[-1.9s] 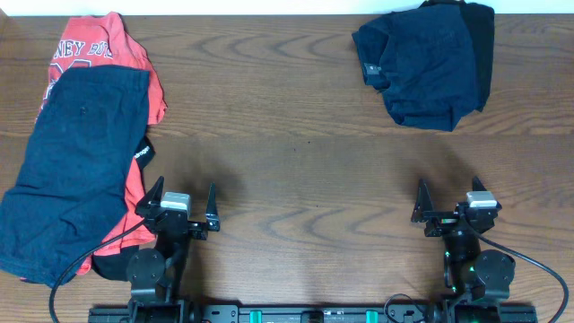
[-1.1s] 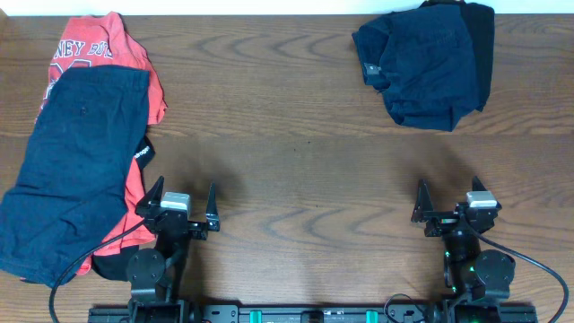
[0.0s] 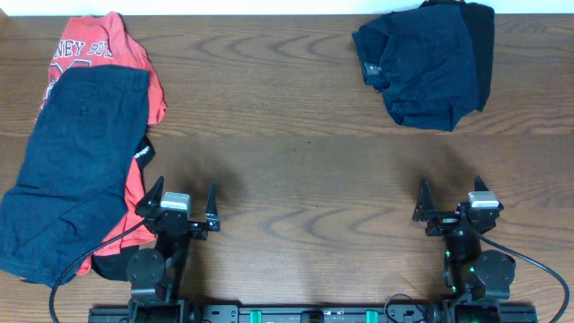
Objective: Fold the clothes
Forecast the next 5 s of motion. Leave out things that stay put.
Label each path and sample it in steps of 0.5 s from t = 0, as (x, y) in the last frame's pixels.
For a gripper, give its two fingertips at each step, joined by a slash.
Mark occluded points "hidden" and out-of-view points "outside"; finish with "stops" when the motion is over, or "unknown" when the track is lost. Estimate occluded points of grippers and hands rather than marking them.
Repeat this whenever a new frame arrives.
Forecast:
robot's left gripper: (165, 178)/(212, 184) (165, 178)/(212, 184) (165, 179)/(212, 184) (157, 162)/(207, 166) (161, 134)/(208, 131) (172, 79)/(215, 78) (125, 78)/(165, 73) (115, 80)/(152, 78) (109, 79)/(146, 76) (126, 87)/(148, 86) (122, 78)/(143, 77)
robot's right gripper: (424, 179)/(473, 177) (426, 177)/(477, 176) (429, 173)/(481, 171) (428, 148)/(483, 141) (405, 94)/(450, 83) (378, 78)/(414, 63) (378, 80)/(410, 67) (380, 87)/(409, 76) (381, 81)/(410, 69) stops

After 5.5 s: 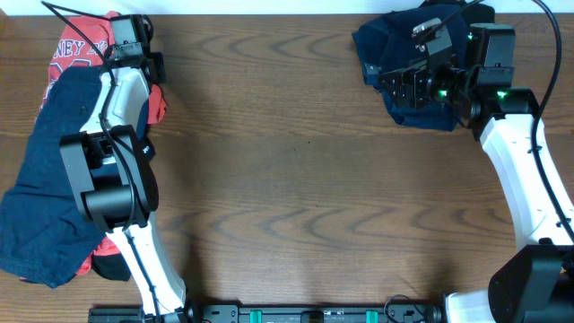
navy blue shorts: (74, 175) (74, 175) (74, 175) (81, 166) (100, 144) (119, 121) (162, 101) (242, 84) (356, 109) (330, 163) (302, 174)
robot's left gripper: (127, 68)/(148, 67) (127, 71)/(143, 69) (125, 70)/(144, 68) (136, 75)/(141, 74) (131, 67)/(132, 66) (147, 15)/(148, 15) (148, 5)/(150, 5) outside outside (260, 55)/(262, 56) (191, 84)/(201, 85)
robot's right gripper: (379, 78)/(408, 66) (380, 77)/(407, 65) (380, 76)/(407, 64) (380, 76)/(407, 64) (380, 67)/(408, 55) (367, 74)/(394, 61) (336, 87)/(361, 70) (364, 74)/(387, 62) (421, 64)/(449, 57) (417, 71)/(444, 65) (376, 106)/(399, 102)

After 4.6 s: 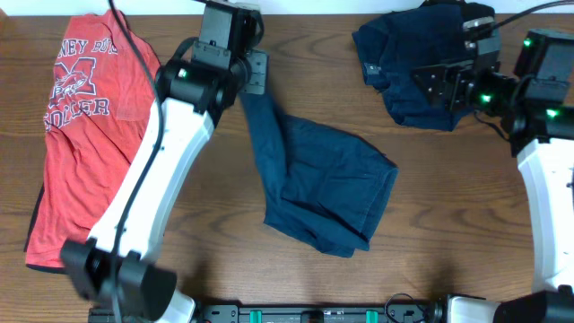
navy blue shorts: (317, 175) (298, 174) (278, 172) (278, 172) (278, 172) (278, 172) (278, 172) (278, 172) (278, 172) (277, 171) (273, 176)
robot's left gripper: (244, 63)/(245, 63) (169, 89)/(191, 88) (148, 86)/(188, 80) (150, 86)/(191, 80) (117, 95)/(161, 85) (118, 95)/(161, 85) (121, 94)/(165, 83) (122, 90)/(165, 79) (122, 88)/(165, 78) (121, 82)/(164, 72) (67, 88)/(108, 68)
robot's right gripper: (410, 73)/(436, 66) (373, 118)/(396, 114) (364, 151)/(394, 144) (339, 176)/(364, 164) (306, 224)/(327, 199) (316, 224)/(326, 210) (336, 190)/(337, 190) (353, 167)/(381, 154) (367, 163)/(370, 162) (345, 139)/(345, 139) (251, 232)/(251, 232)

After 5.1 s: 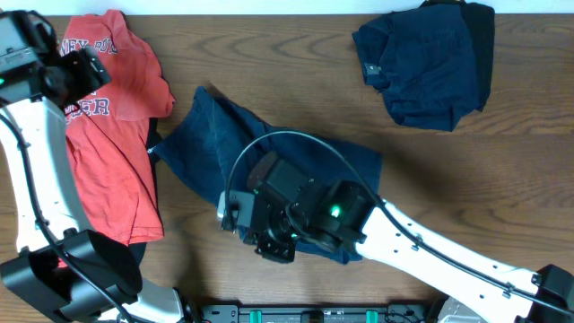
navy blue shorts: (273, 178) (273, 178) (273, 178) (273, 178) (273, 178) (262, 142) (275, 117) (289, 92) (291, 121) (294, 151) (291, 153)
robot's left gripper: (60, 91)/(100, 70) (147, 63)/(183, 55) (184, 84)/(219, 78) (200, 93)/(234, 87) (223, 101)/(225, 101) (183, 47)/(184, 47) outside (183, 66)/(184, 65) (182, 141)/(183, 141) (188, 186)/(189, 186) (180, 163)/(181, 162)
robot's right gripper: (248, 241)/(248, 241) (254, 240)/(254, 240) (260, 228)/(260, 228) (262, 224)/(262, 224) (264, 222)/(264, 222) (310, 115)/(310, 115) (396, 2)/(396, 2) (390, 65)/(390, 65) (394, 127)/(394, 127) (396, 145)/(396, 145) (384, 114)/(384, 114)

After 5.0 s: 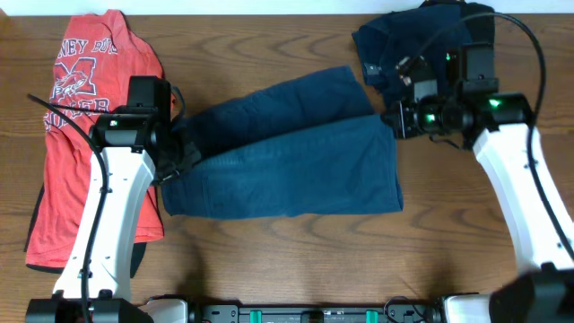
navy blue shorts: (291, 153) (285, 149) (284, 146) (284, 142) (288, 137) (291, 136) (285, 130) (276, 135) (271, 134) stops
robot's left gripper: (180, 163)/(181, 162) (185, 132)/(186, 132) (193, 129)/(194, 129) (176, 116)/(177, 116) (159, 129)/(160, 128) (157, 134)/(158, 133) (169, 97)/(170, 97) (180, 99)/(184, 96) (160, 121)/(193, 104) (157, 158)/(193, 144) (152, 161)/(184, 147)
robot's right gripper: (384, 114)/(384, 114) (373, 111)/(373, 111) (369, 101)/(369, 101) (376, 84)/(376, 84) (394, 99)/(394, 99) (404, 98)/(404, 98) (384, 62)/(384, 62) (364, 81)/(375, 77) (354, 105)/(389, 98) (349, 124)/(382, 117) (345, 123)/(377, 112)

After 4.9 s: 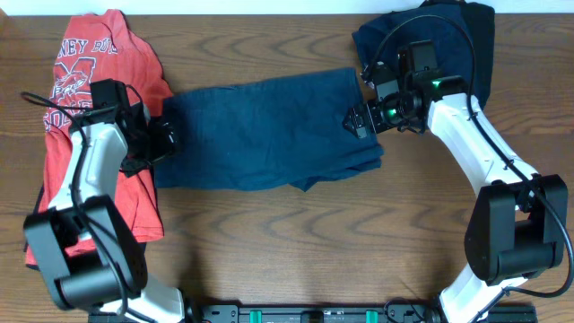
navy blue shorts: (271, 133) (271, 133) (271, 133) (264, 127) (256, 121) (253, 119) (259, 119) (283, 122) (299, 126) (309, 129) (308, 129)
robot's left gripper: (147, 162)/(180, 147) (156, 167)/(188, 154) (174, 161)/(188, 154) (185, 155)/(186, 155) (173, 129)/(174, 129) (172, 127)/(173, 127) (176, 108)/(177, 108) (243, 103)/(244, 103) (278, 115)/(279, 116) (293, 109)/(329, 124) (252, 90)/(294, 95)
robot's right gripper: (344, 124)/(377, 113) (344, 123)/(377, 113) (343, 122)/(375, 111) (348, 118)/(367, 111) (342, 111)/(342, 111) (329, 136)/(329, 136) (331, 152)/(331, 152) (328, 146)/(328, 146) (379, 43)/(386, 42) (396, 49)/(404, 48) (378, 77)/(401, 77)

